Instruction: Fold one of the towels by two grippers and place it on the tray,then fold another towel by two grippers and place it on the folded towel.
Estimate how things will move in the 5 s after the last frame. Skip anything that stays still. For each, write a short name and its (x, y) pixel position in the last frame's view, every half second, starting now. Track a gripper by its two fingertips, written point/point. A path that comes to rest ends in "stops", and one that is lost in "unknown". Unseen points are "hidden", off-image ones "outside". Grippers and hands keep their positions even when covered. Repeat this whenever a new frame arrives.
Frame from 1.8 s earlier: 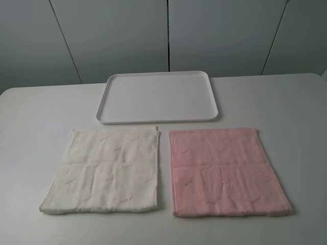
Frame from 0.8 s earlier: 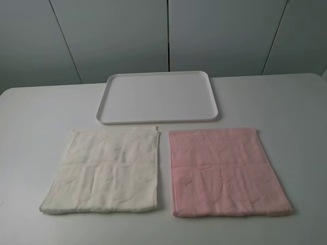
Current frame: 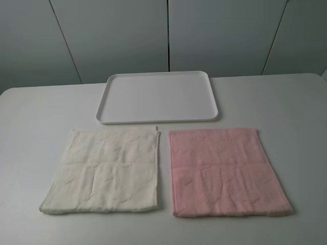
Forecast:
left gripper: outside outside outside (10, 137)/(8, 109) (0, 204)/(20, 195) (0, 238)/(18, 229) (2, 243)/(30, 234) (5, 240)/(34, 231) stops
right gripper: outside outside (304, 120)/(313, 122) (223, 127)/(234, 121) (198, 186)/(179, 183) (181, 210)/(165, 204) (180, 211)/(164, 205) (178, 216)/(163, 210) (172, 229)/(157, 223) (164, 242)/(151, 237) (161, 243)/(149, 238)

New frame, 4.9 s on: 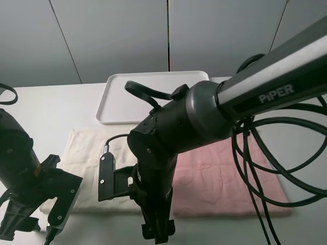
cream towel: (106, 170) (107, 171) (108, 172) (110, 173) (114, 169) (117, 158) (118, 148) (121, 143) stops
left gripper: (6, 239)/(35, 230) (6, 239)/(35, 230) (7, 238)/(36, 228) (16, 229)/(38, 214) (22, 222)/(28, 217) (40, 200)/(44, 195) (60, 177)/(64, 172) (71, 162)/(76, 158) (72, 149)/(73, 146) (82, 133)/(66, 141) (82, 132)/(63, 136)
right gripper: (161, 242)/(149, 237) (158, 240)/(151, 234) (155, 236)/(154, 230) (150, 236)/(150, 229) (144, 226)/(145, 220) (140, 199)/(143, 195) (140, 169)/(144, 165) (139, 145)/(143, 142) (138, 143)/(148, 138) (146, 141)/(185, 125) (144, 139)/(184, 125)

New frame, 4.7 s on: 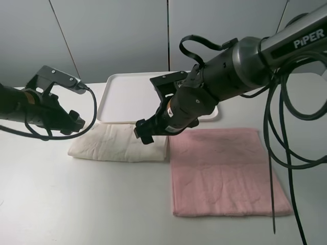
cream towel: (121, 142) (121, 142) (121, 142) (121, 142) (119, 143) (118, 144) (111, 145) (110, 145) (110, 145) (107, 145) (102, 142)
left gripper: (81, 125)/(66, 133) (83, 137)/(60, 138) (82, 144)/(55, 142) (81, 146)/(53, 144) (78, 148)/(51, 148) (76, 151)/(48, 152) (69, 153)/(41, 156) stops
right gripper: (148, 143)/(191, 127) (140, 137)/(178, 123) (137, 135)/(173, 123) (138, 138)/(173, 125) (135, 142)/(170, 131) (138, 147)/(172, 139) (131, 145)/(166, 138) (131, 147)/(162, 141) (138, 148)/(155, 144) (138, 148)/(145, 145) (128, 131)/(133, 128)

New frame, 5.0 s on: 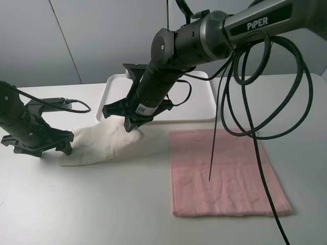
cream towel: (102, 142) (94, 144) (89, 145) (86, 146) (85, 147) (86, 146) (79, 153) (74, 157) (68, 161) (49, 168) (63, 161)
left gripper: (68, 154)/(40, 157) (68, 154)/(40, 157) (68, 154)/(40, 157) (68, 154)/(40, 157) (68, 154)/(40, 157) (68, 154)/(40, 157) (56, 165)/(24, 165) (45, 169)/(11, 168) (45, 157)/(11, 155) (45, 141)/(11, 139) (46, 138)/(12, 136)
right gripper: (128, 131)/(133, 128) (110, 132)/(115, 130) (93, 136)/(99, 135) (86, 141)/(91, 139) (82, 143)/(87, 142) (87, 140)/(93, 139) (89, 139)/(95, 138) (87, 140)/(93, 139) (80, 146)/(86, 144) (61, 151)/(67, 149) (80, 146)/(85, 144)

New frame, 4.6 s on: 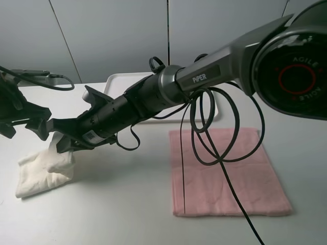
cream towel: (47, 168) (65, 160) (83, 151) (100, 143) (101, 142) (101, 142) (101, 142) (96, 142) (92, 144) (88, 146) (86, 147)
left gripper: (44, 139)/(11, 137) (46, 138)/(13, 136) (47, 137)/(14, 135) (48, 136)/(16, 134) (56, 142)/(26, 141) (65, 148)/(35, 148) (67, 153)/(39, 153) stops
right gripper: (59, 152)/(64, 150) (82, 146)/(88, 143) (106, 139)/(111, 137) (130, 132)/(134, 130) (131, 132)/(135, 130) (131, 133)/(135, 130) (131, 133)/(135, 130) (116, 129)/(121, 127) (105, 131)/(111, 129) (92, 139)/(97, 137) (88, 138)/(94, 138)

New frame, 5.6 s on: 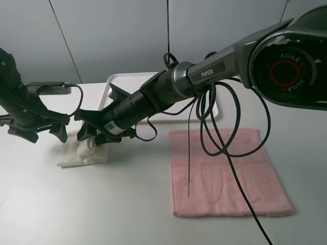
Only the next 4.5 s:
cream towel: (85, 147) (84, 146) (82, 145) (82, 144) (82, 144) (82, 144) (83, 143) (95, 129) (112, 109) (134, 90)
left gripper: (64, 142)/(35, 142) (60, 131)/(30, 130) (56, 119)/(26, 118) (55, 112)/(24, 111) (58, 110)/(28, 110) stops
right gripper: (79, 140)/(97, 144) (82, 136)/(104, 141) (85, 133)/(112, 138) (88, 132)/(116, 138) (90, 135)/(117, 141) (87, 139)/(112, 145) (93, 144)/(104, 145) (108, 130)/(112, 129) (122, 107)/(127, 106) (143, 87)/(148, 85)

